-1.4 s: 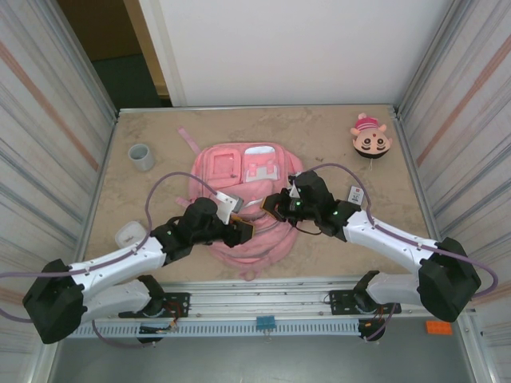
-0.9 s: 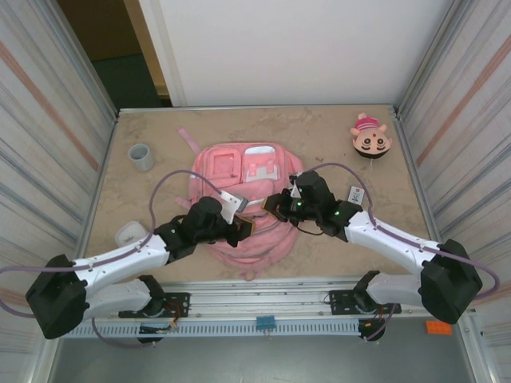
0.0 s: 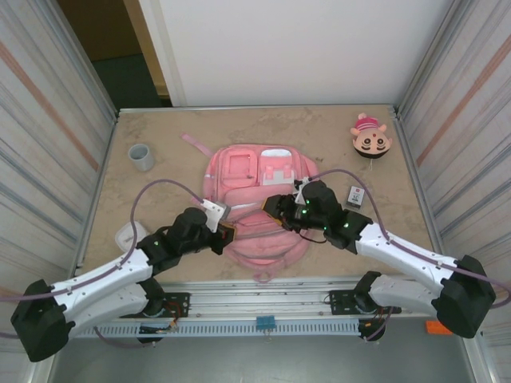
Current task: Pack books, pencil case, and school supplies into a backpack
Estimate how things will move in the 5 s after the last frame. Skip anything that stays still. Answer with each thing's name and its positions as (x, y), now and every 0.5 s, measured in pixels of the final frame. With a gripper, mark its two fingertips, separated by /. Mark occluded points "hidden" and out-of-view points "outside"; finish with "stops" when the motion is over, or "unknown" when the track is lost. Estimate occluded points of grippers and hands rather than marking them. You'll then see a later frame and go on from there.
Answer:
pink backpack: (260, 204) (263, 204) (266, 203) (267, 203) (267, 203) (267, 203) (267, 203) (271, 206) (272, 207) (256, 199) (247, 194)
robot's left gripper: (235, 229)/(235, 229) (239, 226)/(239, 226) (233, 221)/(233, 221) (237, 226)/(237, 226) (225, 221)/(235, 229) (232, 219)/(243, 231) (237, 221)/(241, 226) (226, 208)/(226, 208) (208, 199)/(222, 202) (195, 195)/(212, 197) (194, 194)/(212, 197)
robot's right gripper: (263, 203)/(269, 210) (259, 204)/(262, 208) (280, 199)/(281, 200) (263, 206)/(270, 212) (266, 206)/(267, 207) (265, 204)/(266, 204) (265, 203)/(266, 204) (266, 199)/(267, 199) (263, 197)/(264, 198) (232, 188)/(233, 188) (232, 196)/(241, 200)

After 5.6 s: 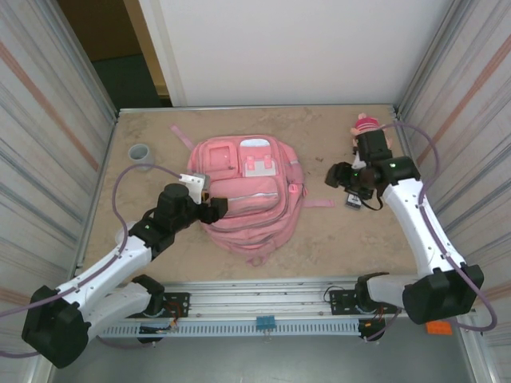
small black-and-white box: (355, 197) (355, 197) (355, 197) (356, 197) (351, 194) (336, 189) (331, 189) (321, 190) (312, 190) (289, 191) (258, 193)
robot's left gripper: (209, 194)/(226, 198) (209, 193)/(226, 197) (210, 195)/(228, 199) (213, 191)/(231, 195) (216, 186)/(233, 194) (247, 196)/(253, 219) (240, 194)/(246, 213) (239, 185)/(243, 194) (241, 189)/(245, 198) (242, 186)/(243, 188) (239, 179)/(241, 181)
robot's right gripper: (331, 178)/(350, 186) (353, 194)/(372, 201) (348, 192)/(368, 198) (350, 194)/(364, 198) (352, 183)/(365, 189) (334, 185)/(344, 190) (327, 184)/(337, 188) (317, 186)/(328, 187) (309, 188)/(320, 188) (283, 193)/(294, 186) (254, 201)/(263, 187)

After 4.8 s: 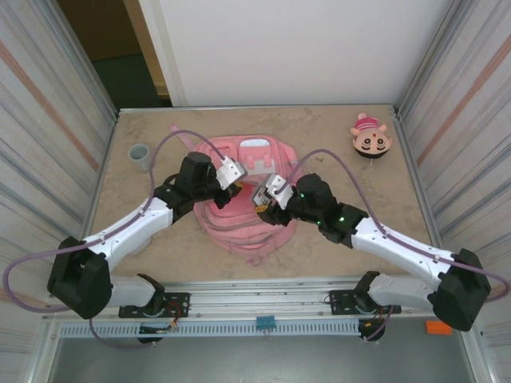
small black-and-white box: (262, 194) (253, 191) (252, 190) (250, 190) (247, 191) (243, 191) hidden hidden hidden hidden hidden
robot's left gripper: (240, 181)/(241, 183) (241, 177)/(242, 179) (239, 175)/(241, 177) (238, 174)/(239, 176) (236, 174)/(238, 177) (236, 177)/(238, 179) (245, 195)/(248, 211) (196, 175)/(212, 188) (182, 183)/(200, 187) (180, 185)/(197, 187) (185, 190)/(201, 192)
robot's right gripper: (257, 203)/(266, 189) (249, 197)/(257, 183) (248, 196)/(257, 182) (248, 201)/(258, 184) (252, 204)/(263, 187) (259, 197)/(271, 180) (277, 196)/(291, 185) (256, 204)/(266, 188) (247, 221)/(252, 203) (244, 218)/(248, 202) (247, 208)/(247, 206)

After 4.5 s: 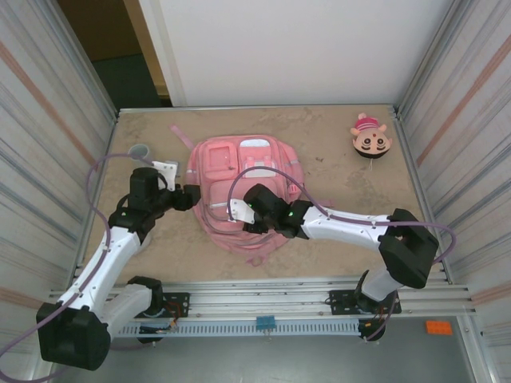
robot's left gripper: (180, 185)/(197, 187) (185, 190)/(200, 192) (205, 200)/(213, 214) (214, 206)/(217, 219) (219, 211)/(220, 217) (218, 214)/(219, 216) (220, 213)/(220, 214) (231, 224)/(231, 224) (232, 227)/(232, 227) (232, 228)/(232, 228) (235, 229)/(235, 229)
robot's right gripper: (245, 218)/(248, 202) (247, 208)/(247, 206) (258, 203)/(258, 201) (258, 203)/(259, 202) (258, 203)/(259, 202) (258, 203)/(259, 202) (258, 201)/(258, 200) (261, 200)/(262, 199) (267, 198)/(279, 190) (259, 213)/(269, 221) (254, 210)/(255, 211)

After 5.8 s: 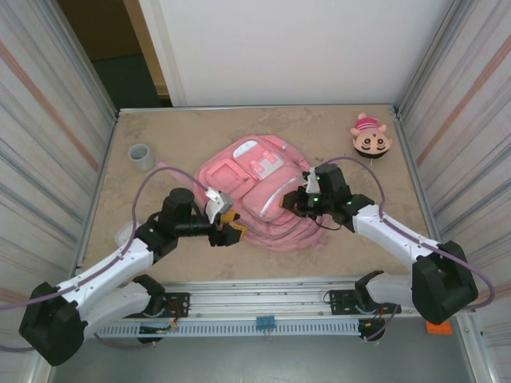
robot's left gripper: (240, 216)/(247, 229) (249, 213)/(250, 235) (267, 214)/(265, 227) (267, 217)/(267, 219) (269, 217)/(268, 219) (268, 215)/(268, 217) (266, 213)/(266, 215) (235, 191)/(247, 201) (217, 215)/(231, 213) (214, 204)/(227, 199) (216, 180)/(228, 173)
robot's right gripper: (280, 202)/(281, 202) (300, 202)/(307, 204) (302, 216)/(310, 216) (288, 227)/(298, 224) (276, 227)/(286, 224) (282, 224)/(284, 224) (296, 221)/(297, 221) (295, 227)/(296, 227) (287, 234)/(288, 234) (257, 238)/(258, 238) (252, 230)/(253, 230)

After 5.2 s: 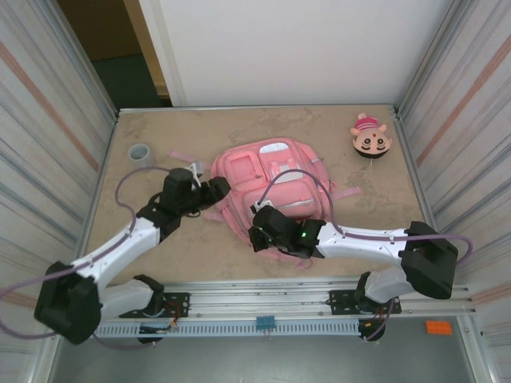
robot's left gripper: (220, 190)/(229, 183) (233, 219)/(240, 212) (242, 213)/(247, 206) (246, 211)/(247, 210) (232, 206)/(235, 203) (227, 221)/(233, 212) (236, 223)/(240, 215) (239, 221)/(240, 220) (224, 211)/(225, 210) (213, 207)/(224, 202) (223, 198)/(231, 212)

